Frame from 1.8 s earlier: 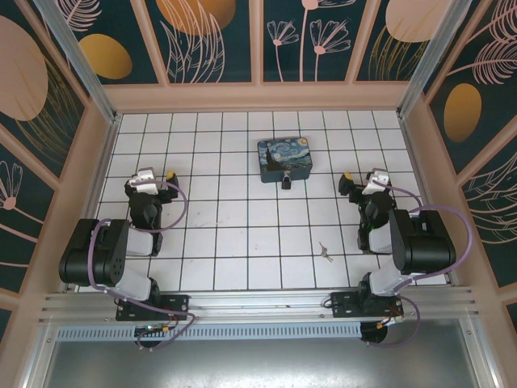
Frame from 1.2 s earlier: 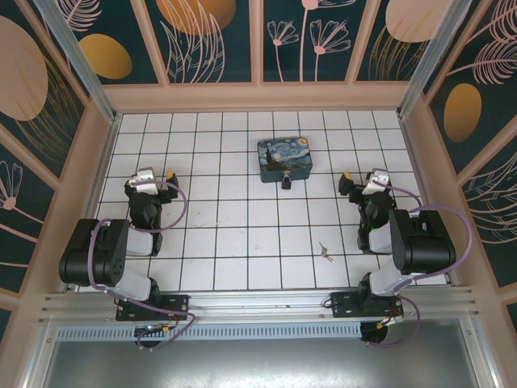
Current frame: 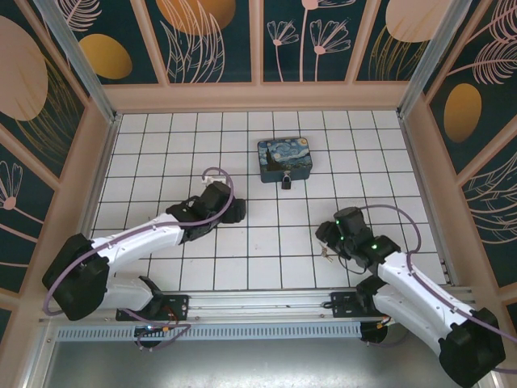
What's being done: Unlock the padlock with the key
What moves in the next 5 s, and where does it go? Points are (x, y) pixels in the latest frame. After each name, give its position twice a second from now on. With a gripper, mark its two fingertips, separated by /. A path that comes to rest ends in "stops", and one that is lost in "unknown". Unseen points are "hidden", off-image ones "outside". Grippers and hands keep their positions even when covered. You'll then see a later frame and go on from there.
small metal keys on a ring: (325, 252) (325, 252) (325, 252) hidden hidden hidden (296, 235) (284, 228) (277, 224) stops
robot's left gripper: (216, 204)/(239, 204) (222, 207)/(245, 207) (227, 200)/(250, 200) (230, 196)/(253, 196) (236, 200)/(258, 201) (260, 222)/(276, 224) (272, 218)/(280, 216) (272, 213)/(276, 212) stops
robot's right gripper: (321, 232)/(332, 240) (322, 243)/(330, 250) (321, 244)/(328, 250) (318, 246)/(323, 250) (316, 246)/(318, 248) (316, 245)/(316, 245) (293, 231)/(293, 231) (279, 225)/(279, 225) (277, 223)/(277, 223) (278, 220)/(278, 220) (277, 219)/(280, 220)

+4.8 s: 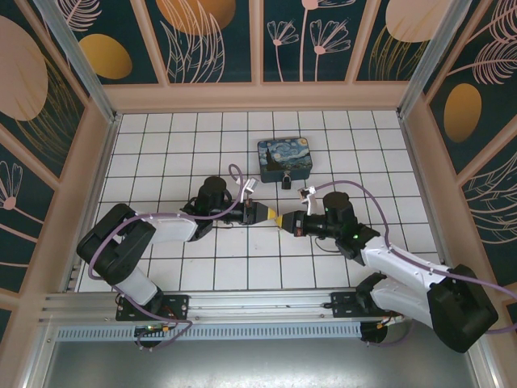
small metal keys on a ring: (277, 222) (278, 219) (277, 216) (277, 212) (276, 210) (275, 214) (273, 218) (272, 222) stops
robot's left gripper: (275, 215)/(275, 215) (273, 214)/(273, 214) (273, 207)/(273, 207) (273, 206)/(273, 205) (274, 204)/(274, 204) (271, 205)/(274, 201) (264, 193)/(272, 192) (268, 203)/(272, 206) (268, 205)/(271, 208) stops
robot's right gripper: (277, 220)/(278, 220) (285, 214)/(291, 214) (279, 225)/(287, 219) (275, 221)/(284, 212) (275, 215)/(281, 209) (277, 211)/(278, 210) (279, 213)/(279, 213) (275, 222)/(275, 222) (274, 221)/(274, 221) stops

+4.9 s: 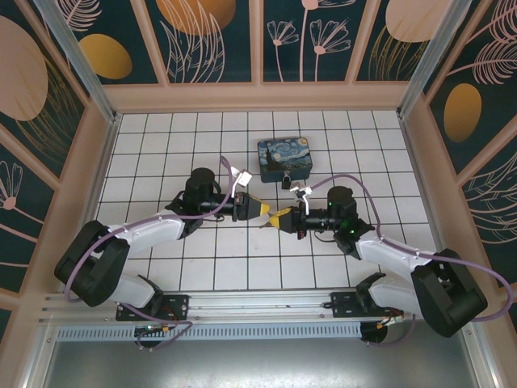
small metal keys on a ring: (268, 221) (269, 217) (271, 213) (272, 215) (271, 209) (271, 210) (283, 204) (309, 191) (321, 193) (323, 198) (315, 210)
robot's left gripper: (268, 207)/(269, 208) (268, 206)/(268, 207) (267, 204)/(267, 204) (267, 203)/(268, 203) (268, 201)/(268, 201) (267, 200)/(267, 200) (262, 196)/(269, 199) (267, 198)/(284, 197) (274, 189)/(293, 189) (279, 185)/(292, 185) (287, 190)/(294, 191)
robot's right gripper: (271, 219)/(271, 219) (271, 217)/(271, 216) (281, 206)/(285, 200) (274, 206)/(276, 202) (273, 209)/(274, 206) (273, 208)/(273, 207) (277, 206)/(277, 206) (318, 190)/(319, 190) (325, 194)/(326, 194) (325, 197)/(326, 197) (317, 210)/(317, 210)

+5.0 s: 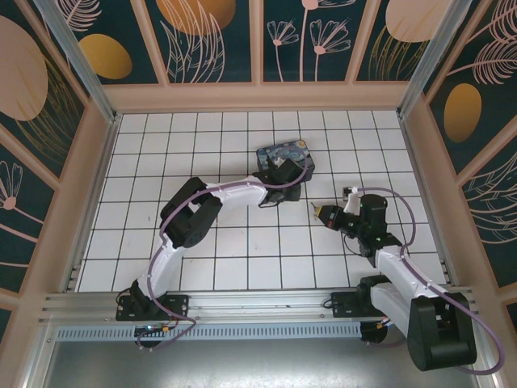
small metal keys on a ring: (315, 210) (306, 218) (303, 213) (303, 206) (314, 203) (327, 201) (341, 199) (341, 200) (337, 201) (327, 207) (313, 215)
blue Starry Night tin box: (285, 162) (287, 169) (293, 170) (293, 170) (294, 171) (294, 172) (295, 174) (295, 174) (295, 174) (295, 176) (296, 179)
robot's left gripper: (287, 190)/(294, 190) (286, 197)/(291, 196) (296, 190)/(300, 187) (295, 188)/(298, 185) (295, 185)/(296, 184) (299, 207)/(315, 202) (295, 205)/(311, 199) (294, 202)/(307, 197) (296, 202)/(306, 199) (299, 203)/(306, 201) (293, 201)/(299, 199)
robot's right gripper: (317, 210)/(317, 210) (310, 219)/(310, 219) (306, 214)/(306, 214) (306, 204)/(306, 204) (314, 199)/(314, 199) (338, 202)/(339, 202) (345, 199)/(345, 199) (343, 198)/(343, 199) (340, 198)/(340, 198) (335, 205)/(335, 205) (313, 218)/(313, 218)

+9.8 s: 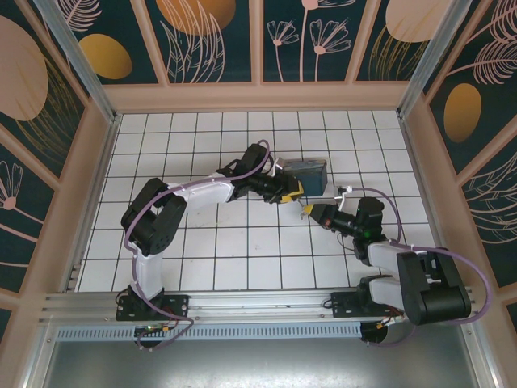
small metal keys on a ring: (303, 209) (303, 209) (303, 209) (303, 208) (301, 206) (300, 206) (301, 207) (298, 205) (297, 203) stops
blue Starry Night tin box: (300, 177) (298, 176) (297, 176) (295, 175) (293, 174) (291, 173) stops

